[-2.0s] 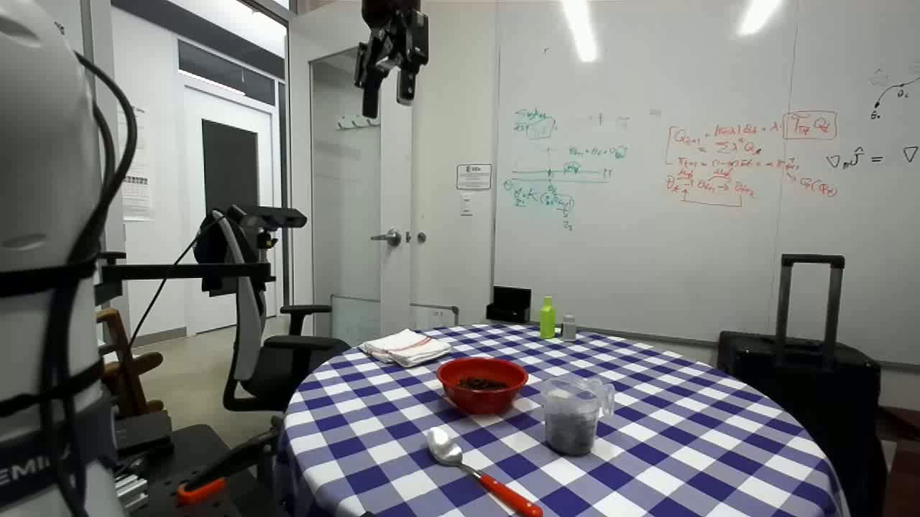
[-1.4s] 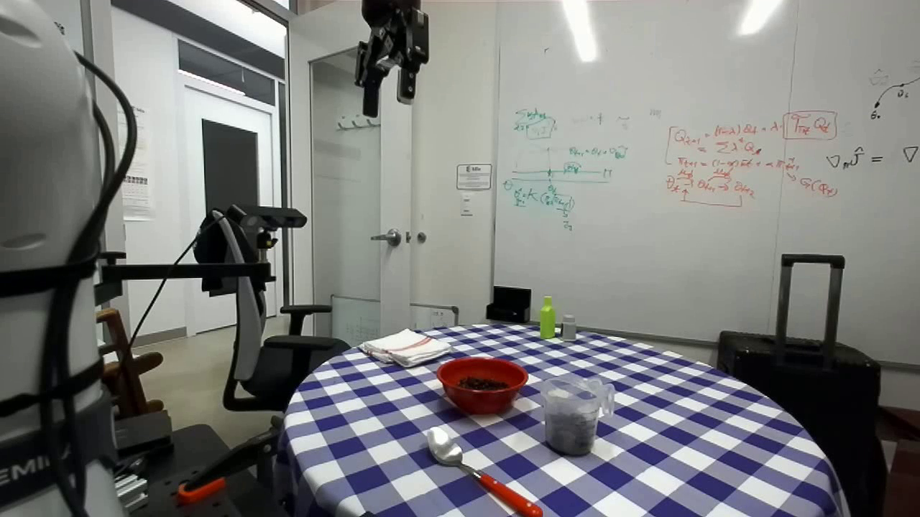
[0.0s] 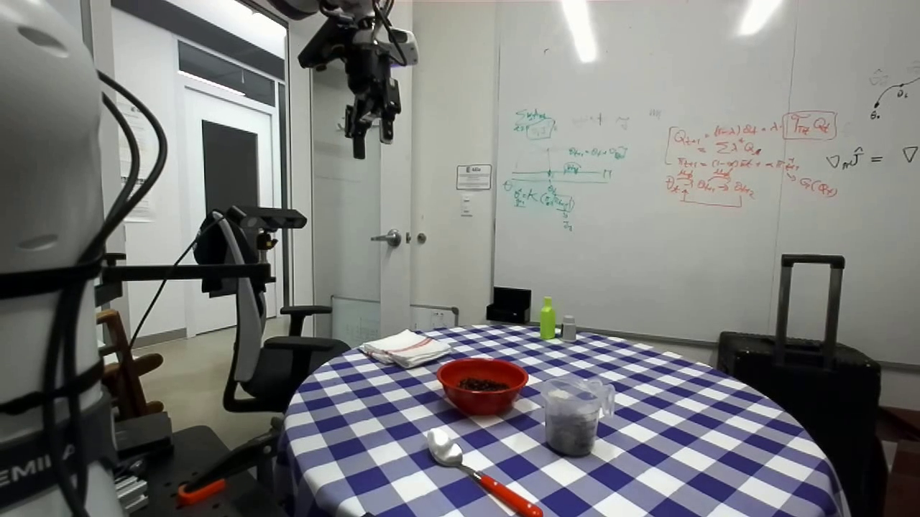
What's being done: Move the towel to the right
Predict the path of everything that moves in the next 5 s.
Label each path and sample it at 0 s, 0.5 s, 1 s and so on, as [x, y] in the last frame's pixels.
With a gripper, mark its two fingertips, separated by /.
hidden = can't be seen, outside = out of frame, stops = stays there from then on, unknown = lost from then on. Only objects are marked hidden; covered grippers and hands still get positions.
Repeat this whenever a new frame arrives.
gripper: [391, 144]/[365, 159] [409, 167]/[384, 178] [424, 202]/[399, 210] [443, 232]/[417, 236] [447, 270]/[421, 271] [448, 298]/[421, 296] [447, 314]/[421, 309] [452, 322]/[426, 316] [451, 333]/[426, 327] [452, 347]/[426, 341] [445, 359]/[431, 354]

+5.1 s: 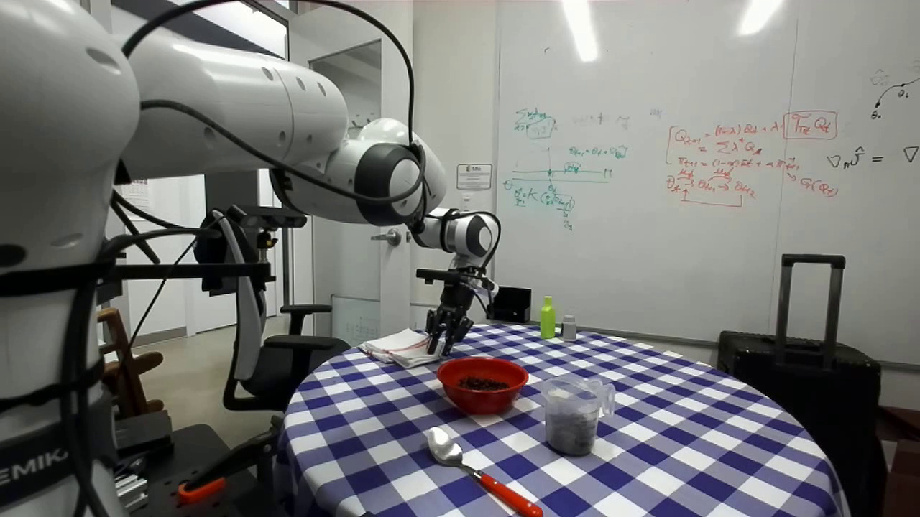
white towel with red stripes: [405, 348] [405, 348] [405, 348] [405, 348] [406, 348] [407, 348] [407, 346] [405, 337] [404, 316] [419, 304] [425, 285]
gripper: [444, 359]/[432, 355] [436, 357]/[436, 357] [437, 354]/[428, 351] [444, 355]/[422, 348] [443, 361]/[421, 353] [432, 362]/[424, 359] [429, 356]/[427, 355] [425, 322]/[423, 321] [417, 266]/[415, 266] [428, 221]/[426, 222] [456, 169]/[455, 171]

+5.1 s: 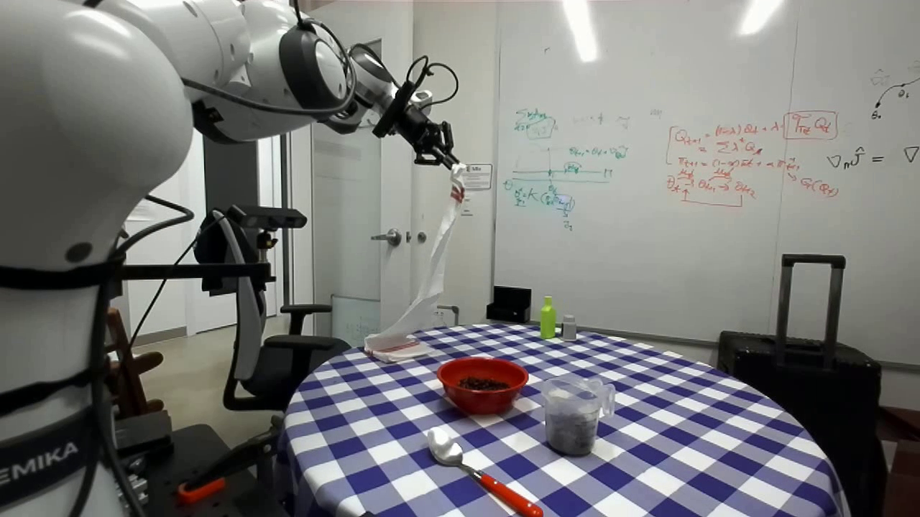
white towel with red stripes: [425, 283] [456, 258] [487, 233] [517, 228] [516, 231] [511, 234] [512, 225] [494, 204] [494, 228] [469, 245] [443, 262]
gripper: [460, 165]/[458, 166] [476, 129]/[475, 131] [491, 75]/[490, 78] [502, 70]/[502, 73] [506, 79]/[505, 82] [501, 83]/[500, 86] [503, 72]/[502, 74] [508, 49]/[507, 52] [483, 74]/[482, 77] [472, 106]/[472, 108] [440, 132]/[439, 135]

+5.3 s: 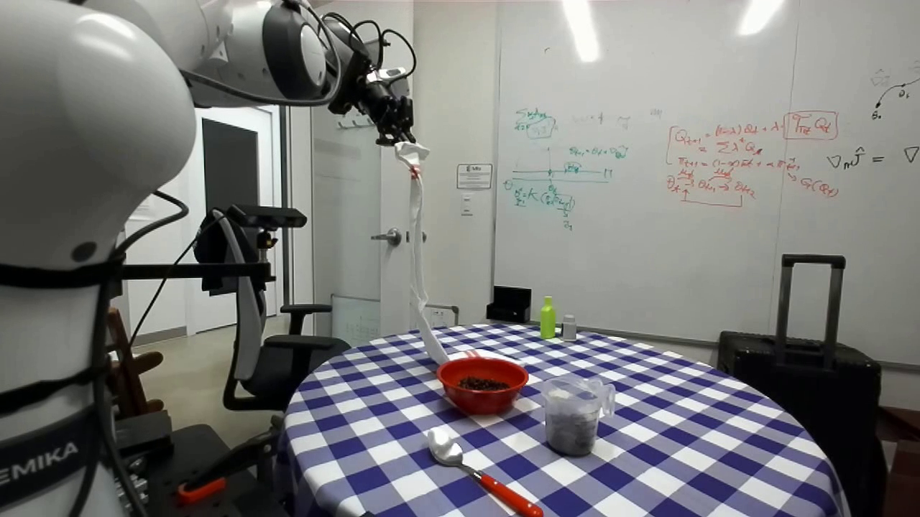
white towel with red stripes: [425, 273] [408, 296] [392, 315] [388, 326] [393, 332] [398, 339] [414, 346] [428, 352] [436, 350] [437, 361] [436, 366]
gripper: [415, 145]/[414, 147] [383, 165]/[382, 166] [364, 185]/[362, 186] [361, 202]/[359, 204] [383, 219]/[381, 220] [408, 233]/[406, 235] [434, 250]/[432, 251] [447, 270]/[445, 271] [456, 285]/[454, 286] [464, 286]/[463, 287] [459, 278]/[446, 286]

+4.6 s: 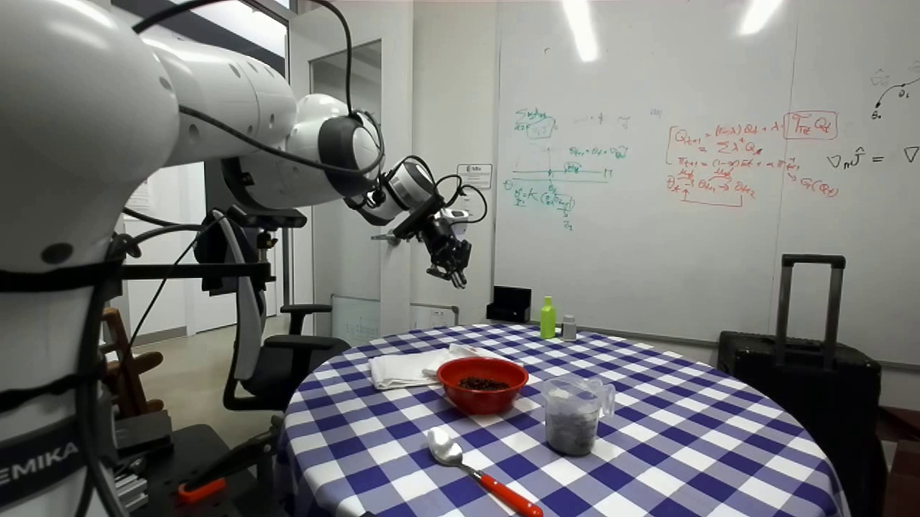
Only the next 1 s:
gripper: [465, 286]/[464, 286] [452, 273]/[436, 283] [429, 213]/[405, 224]

